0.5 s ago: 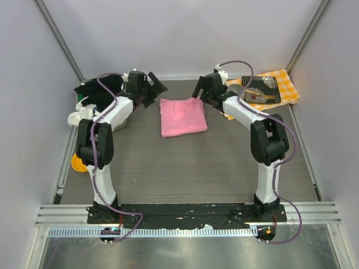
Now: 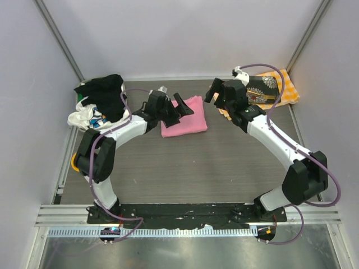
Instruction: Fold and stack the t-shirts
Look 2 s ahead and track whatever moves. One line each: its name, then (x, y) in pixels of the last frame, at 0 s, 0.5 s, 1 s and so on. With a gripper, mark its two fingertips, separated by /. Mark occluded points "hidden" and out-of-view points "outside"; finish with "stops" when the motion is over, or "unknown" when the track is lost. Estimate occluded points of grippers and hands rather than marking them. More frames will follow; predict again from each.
folded pink t-shirt: (183, 117) (182, 116) (171, 109) (157, 100) (153, 100)
robot's left gripper: (180, 121)/(193, 111) (184, 119)/(196, 110) (171, 109)/(182, 99) (152, 101)/(161, 91) (152, 92)/(164, 81)
robot's right gripper: (208, 94)/(226, 100) (213, 109)/(232, 114) (212, 111)/(230, 116) (208, 115)/(226, 120) (211, 106)/(229, 111)

